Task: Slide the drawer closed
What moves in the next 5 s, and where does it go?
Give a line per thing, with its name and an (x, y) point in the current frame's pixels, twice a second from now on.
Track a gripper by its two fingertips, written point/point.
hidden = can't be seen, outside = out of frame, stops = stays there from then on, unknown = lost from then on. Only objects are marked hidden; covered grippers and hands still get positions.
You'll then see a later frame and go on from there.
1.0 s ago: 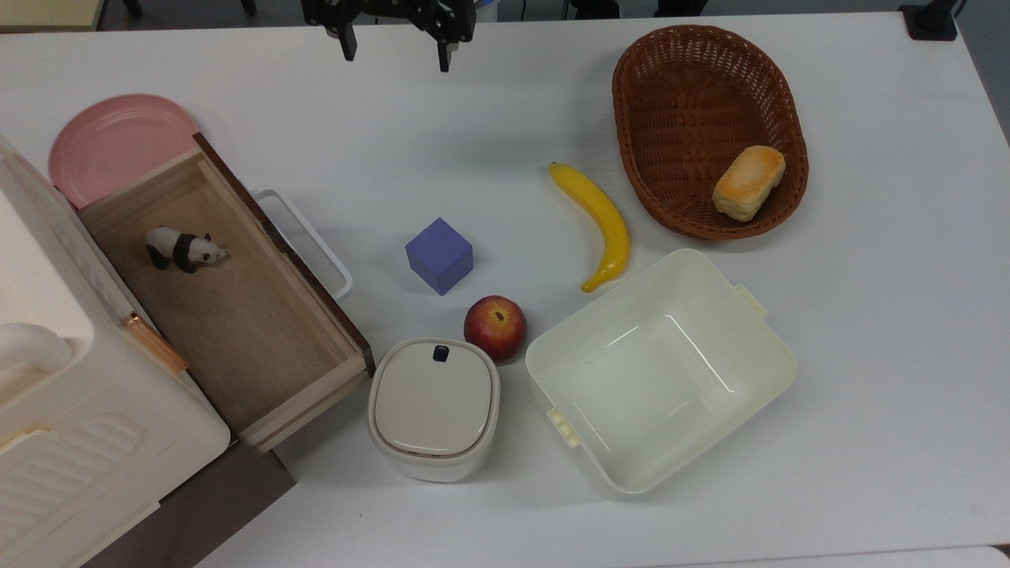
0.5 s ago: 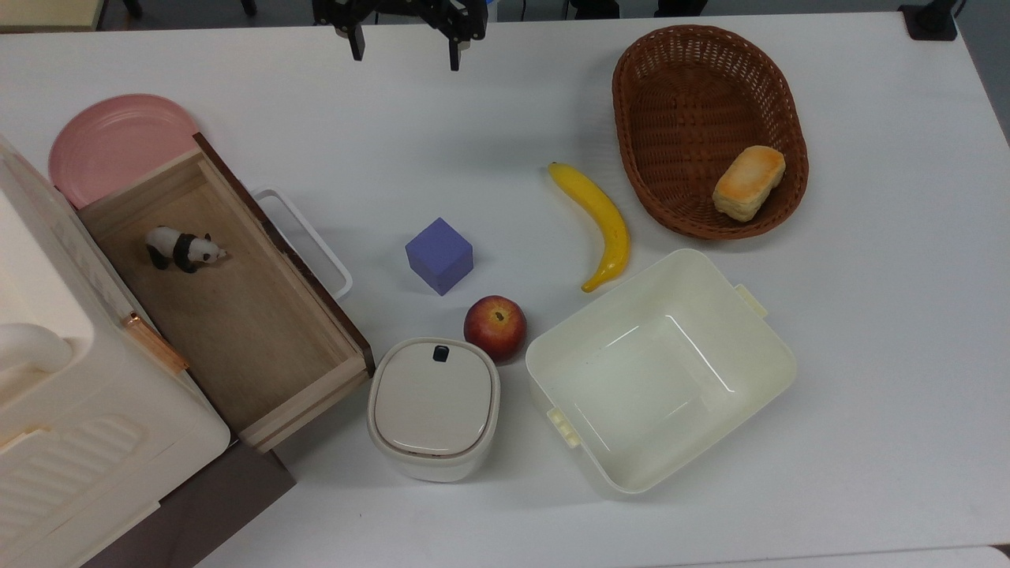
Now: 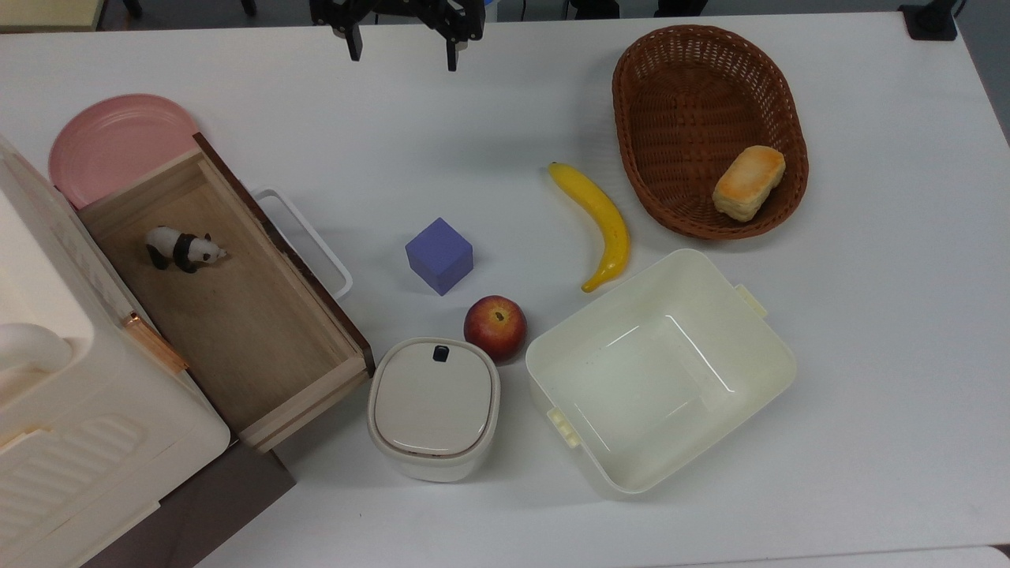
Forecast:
wooden drawer with white handle: (223, 293) (223, 293) (223, 293) (223, 293) (223, 293) (221, 294) (212, 298) (193, 308) (168, 322) (140, 340) (122, 351)
toy panda: (185, 249) (185, 249) (185, 249) (185, 249) (185, 249) (184, 249) (174, 253) (154, 264) (131, 276) hidden hidden
gripper: (362, 54)/(451, 62) (375, 66)/(437, 72) (410, 96)/(411, 96) (385, 170)/(386, 170) (356, 210)/(357, 210) (347, 231)/(348, 231) (313, 237)/(313, 237) (296, 240)/(296, 241) (269, 254)/(270, 254) (233, 259)/(233, 259) (209, 258)/(209, 259)

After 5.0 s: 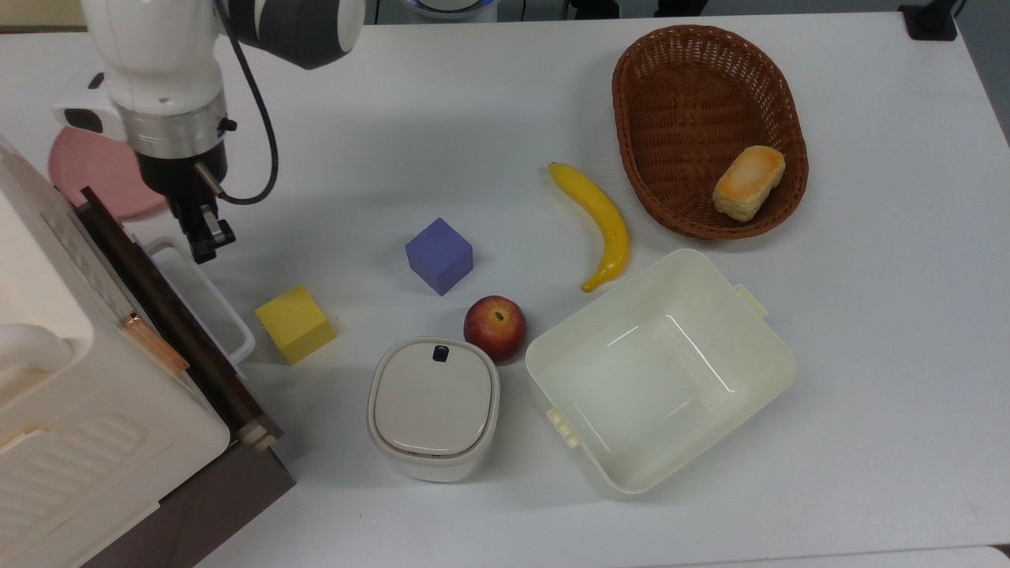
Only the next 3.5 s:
wooden drawer with white handle: (122, 352) (110, 361) (101, 366) stops
gripper: (208, 258)/(208, 259) (191, 261)/(191, 262) (178, 259)/(179, 260) (188, 264)/(188, 265) (321, 297)/(321, 297) (414, 213)/(415, 213) (413, 77)/(430, 78) (357, 62)/(445, 69)

